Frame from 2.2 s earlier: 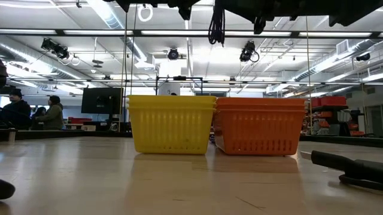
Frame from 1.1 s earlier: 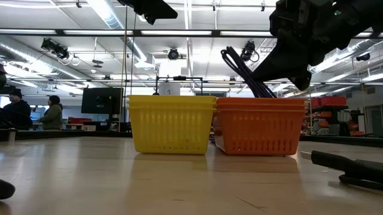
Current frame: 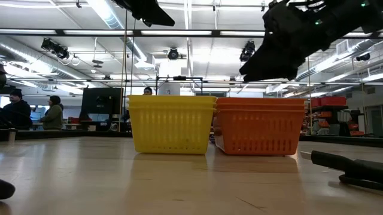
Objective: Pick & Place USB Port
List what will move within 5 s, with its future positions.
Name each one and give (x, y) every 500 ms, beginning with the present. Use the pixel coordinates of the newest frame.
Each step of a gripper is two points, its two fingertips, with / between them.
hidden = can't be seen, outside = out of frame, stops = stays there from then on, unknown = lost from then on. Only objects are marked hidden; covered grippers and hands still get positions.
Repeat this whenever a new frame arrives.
bundled black cable: (221, 138) (221, 138) (221, 138) (221, 138) (221, 138) (221, 138) (221, 138) (221, 138) hidden (222, 53) (226, 13)
robot's left gripper: (174, 24)/(173, 24) (171, 31)/(170, 30) (165, 38)/(164, 38) (161, 41)/(160, 41) (160, 42)/(159, 42) (160, 42)/(159, 42) (159, 42)/(159, 42) (159, 43)/(159, 42) (159, 43)/(159, 42) (160, 35)/(159, 34) (160, 35)/(160, 34)
robot's right gripper: (240, 73)/(244, 80) (227, 80)/(231, 86) (215, 99)/(219, 100) (216, 118)/(220, 119) (214, 126)/(218, 126) (210, 130)/(216, 130) (216, 136)/(222, 136) (213, 145)/(214, 145) (207, 104)/(207, 104) (206, 40)/(206, 40) outside

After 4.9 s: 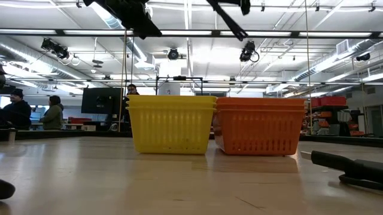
bundled black cable: (223, 13) (233, 11) (245, 44) (245, 61) (250, 74) (254, 81) hidden hidden hidden hidden hidden
robot's right gripper: outside outside (231, 27)/(231, 27) (237, 46)/(237, 46) (236, 60)/(236, 60) (240, 72)/(240, 72) (239, 69)/(242, 75) (253, 57)/(257, 64) (324, 93)/(324, 95) outside outside

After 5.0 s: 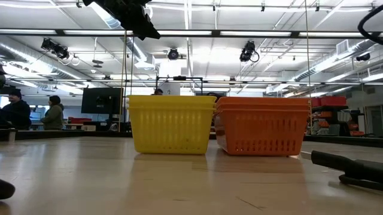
coiled green cable: hidden hidden hidden hidden (345, 91) (301, 74) (273, 59) (266, 66) (262, 79) hidden hidden
robot's right gripper: outside outside outside outside (347, 69)/(347, 69) (290, 49)/(290, 49) (263, 25)/(263, 25) (253, 41)/(253, 41) (244, 55)/(244, 55) (237, 63)/(237, 65) (233, 68)/(235, 70)

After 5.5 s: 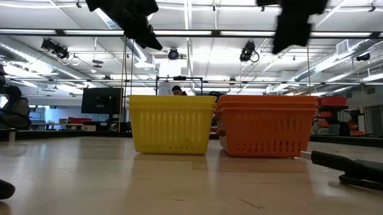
black cable with red strap: hidden hidden hidden hidden hidden hidden hidden (229, 9) (211, 9) (200, 10) (199, 11)
robot's left gripper: (161, 48)/(160, 48) (160, 47)/(160, 46) (158, 48)/(158, 47) (158, 48)/(158, 47) (159, 48)/(158, 47) (160, 47)/(160, 46) (169, 35)/(169, 33) (185, 29)/(184, 28) (188, 11)/(186, 9) (198, 7)/outside outside
robot's right gripper: (275, 46)/(274, 54) outside outside outside outside outside (291, 49)/(292, 50) outside (197, 1)/(198, 2) outside outside

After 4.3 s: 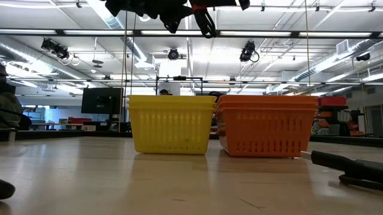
black cable with red strap: (200, 10) (199, 10) (199, 11) (186, 36) (165, 57) (150, 49) (161, 62) (166, 81) hidden hidden hidden
robot's left gripper: (192, 10)/(186, 1) outside outside (196, 30)/(196, 27) (176, 50)/(175, 47) (163, 39)/(162, 33) (173, 47)/(172, 41) (181, 71)/(180, 66) (181, 89)/(181, 85) (182, 96)/(184, 84) (187, 89)/(188, 79)
robot's right gripper: (197, 3)/(198, 4) outside (197, 1)/(198, 3) (221, 35)/(223, 36) (258, 50)/(260, 49) (261, 50)/(263, 49) (261, 48)/(263, 47) (261, 48)/(263, 47) (261, 48)/(263, 47) (261, 48)/(263, 47) (259, 61)/(261, 60)

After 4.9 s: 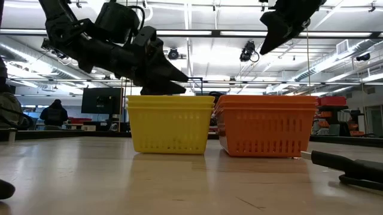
short black USB cable: (368, 172) (368, 172) (368, 172) (368, 172) (369, 166) (372, 145) (370, 154) (369, 154) (338, 151) (247, 127) (176, 46)
orange basket: (266, 125) (266, 125) (266, 125) (266, 125) (266, 125) (266, 125) (266, 125) (266, 125) (257, 125) (212, 125) (206, 125)
yellow basket: (170, 124) (170, 124) (170, 124) (170, 124) (170, 124) (170, 124) (170, 124) (170, 124) (163, 124) (127, 123) (123, 123)
robot's left gripper: (185, 91)/(187, 81) (184, 93)/(186, 86) (182, 92)/(182, 84) (181, 92)/(180, 83) (180, 93)/(179, 84) (180, 94)/(178, 84) (180, 94)/(178, 84) (180, 94)/(178, 84) (180, 94)/(178, 84) (180, 94)/(178, 85) (180, 96)/(180, 88)
robot's right gripper: (261, 54)/(263, 53) (257, 49)/(257, 54) (316, 4)/(315, 10) outside outside outside outside outside outside (266, 143)/(266, 143) (202, 37)/(202, 37)

